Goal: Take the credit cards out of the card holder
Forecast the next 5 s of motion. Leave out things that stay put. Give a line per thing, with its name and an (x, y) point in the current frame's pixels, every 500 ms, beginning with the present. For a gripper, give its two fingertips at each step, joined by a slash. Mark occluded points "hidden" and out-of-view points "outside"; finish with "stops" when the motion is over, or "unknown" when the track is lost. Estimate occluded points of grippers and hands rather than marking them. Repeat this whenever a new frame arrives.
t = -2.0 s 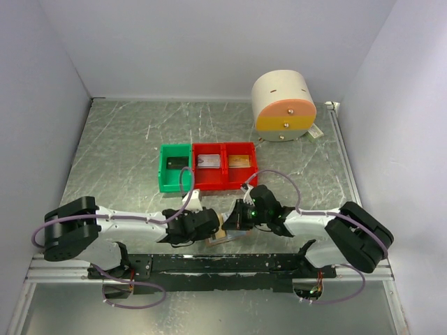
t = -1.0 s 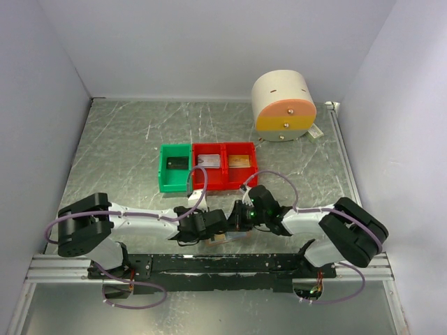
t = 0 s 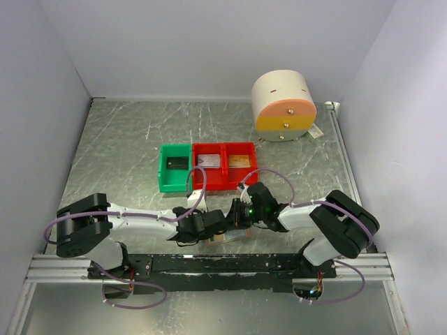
robot's left gripper: (203, 232)/(208, 231) (203, 232)/(208, 231) (203, 232)/(209, 231) (204, 232)/(207, 232) (204, 232)/(207, 232) (204, 232)/(207, 232) (205, 231)/(218, 229) (209, 230)/(216, 228) (206, 232)/(212, 230) (211, 230)/(215, 229) (213, 230)/(216, 229)

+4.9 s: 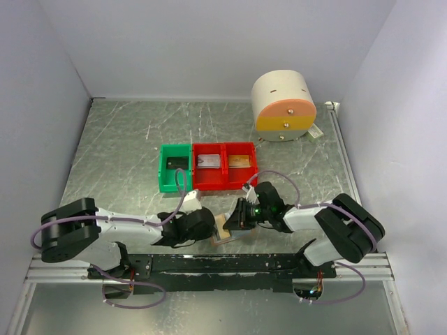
robot's left gripper: (212, 230)/(215, 229) (214, 230)/(217, 229) (214, 230)/(216, 229) (212, 230)/(214, 230) (211, 229)/(220, 228) (219, 230)/(224, 229) (216, 232)/(219, 231) stops
robot's right gripper: (223, 227)/(225, 227) (226, 223)/(228, 224) (227, 224)/(227, 224) (232, 221)/(233, 221) (231, 224)/(232, 224) (229, 227)/(229, 227) (228, 226)/(229, 227) (222, 228)/(224, 229) stops

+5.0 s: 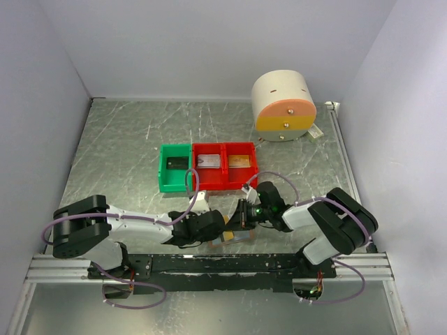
gold credit card: (226, 228) (230, 225) (232, 218) (235, 199) (237, 181) hidden hidden hidden hidden hidden hidden
robot's left gripper: (216, 232)/(218, 231) (216, 232)/(218, 232) (210, 233)/(215, 232) (204, 227)/(215, 226) (178, 193)/(198, 188) (145, 174)/(167, 169) (136, 181)/(159, 178) (133, 180)/(156, 177) stops
robot's right gripper: (224, 228)/(225, 229) (230, 225)/(230, 225) (233, 219)/(233, 219) (232, 225)/(232, 225) (240, 174)/(241, 173) (241, 153)/(242, 153) (242, 164)/(243, 163) (238, 157)/(238, 157) (243, 159)/(243, 158) (239, 160)/(240, 159) (238, 161)/(239, 158)

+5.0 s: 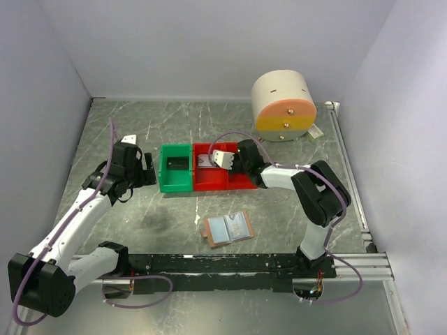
robot's left gripper: (131, 180)/(153, 177) (131, 180)/(153, 177) (132, 180)/(154, 177) (152, 181)/(172, 179) (200, 204)/(214, 205) (217, 222)/(230, 222) (226, 227)/(235, 227) (224, 228)/(229, 228) stops
robot's right gripper: (238, 162)/(239, 158) (239, 165)/(241, 155) (236, 156)/(242, 145) (236, 174)/(246, 172) (235, 208)/(241, 209) (239, 220)/(245, 222) (238, 223)/(243, 225) stops

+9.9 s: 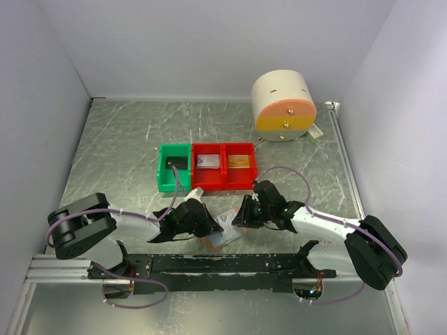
silver credit card: (228, 226) (224, 227) (223, 228) (223, 228) (222, 228) (220, 229) (211, 230) (207, 226) (203, 217) (203, 206) (205, 207)
robot's left gripper: (222, 230)/(222, 230) (217, 231)/(217, 231) (217, 231)/(217, 231) (216, 231)/(219, 230) (218, 231)/(219, 230) (216, 230)/(216, 230) (206, 233)/(206, 233) (202, 230)/(202, 230) (197, 213)/(197, 213) (198, 208)/(198, 208) (201, 210)/(201, 210)
robot's right gripper: (233, 223)/(238, 225) (232, 222)/(237, 223) (225, 222)/(231, 223) (225, 224)/(230, 225) (224, 224)/(229, 225) (224, 224)/(229, 225) (223, 222)/(230, 223) (221, 208)/(236, 209) (231, 197)/(240, 200) (216, 202)/(222, 201) (209, 207)/(211, 206)

